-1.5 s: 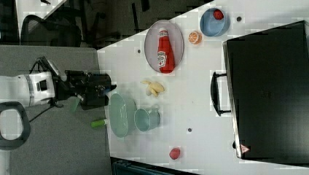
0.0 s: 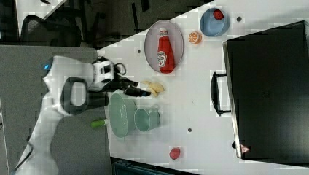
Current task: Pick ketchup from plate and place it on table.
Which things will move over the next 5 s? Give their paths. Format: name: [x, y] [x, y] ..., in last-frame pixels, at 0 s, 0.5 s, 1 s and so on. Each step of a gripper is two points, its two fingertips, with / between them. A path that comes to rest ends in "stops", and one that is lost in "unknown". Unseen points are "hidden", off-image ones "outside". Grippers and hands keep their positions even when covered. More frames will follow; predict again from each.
red ketchup bottle: [166, 53] [166, 53] [166, 53] [166, 53] [166, 52] [161, 52] [153, 51] [141, 52] [117, 57] [134, 69] [159, 83]
robot gripper: [151, 94]/[137, 84] [156, 70]/[137, 66] [164, 59]/[144, 59] [174, 59]/[157, 59] [176, 54]/[160, 54] [170, 51]/[155, 51] [162, 51]/[147, 51] [151, 52]/[135, 53] [128, 57]/[108, 61] [143, 71]/[125, 74] [165, 87]/[151, 88]

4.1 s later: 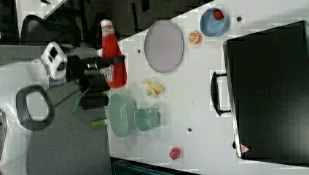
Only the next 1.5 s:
red ketchup bottle: [113, 58] [138, 71] [163, 85] [188, 99]
robot gripper: [125, 58]/[104, 62] [147, 74]/[130, 76] [169, 90]/[155, 91] [191, 105]/[180, 105]

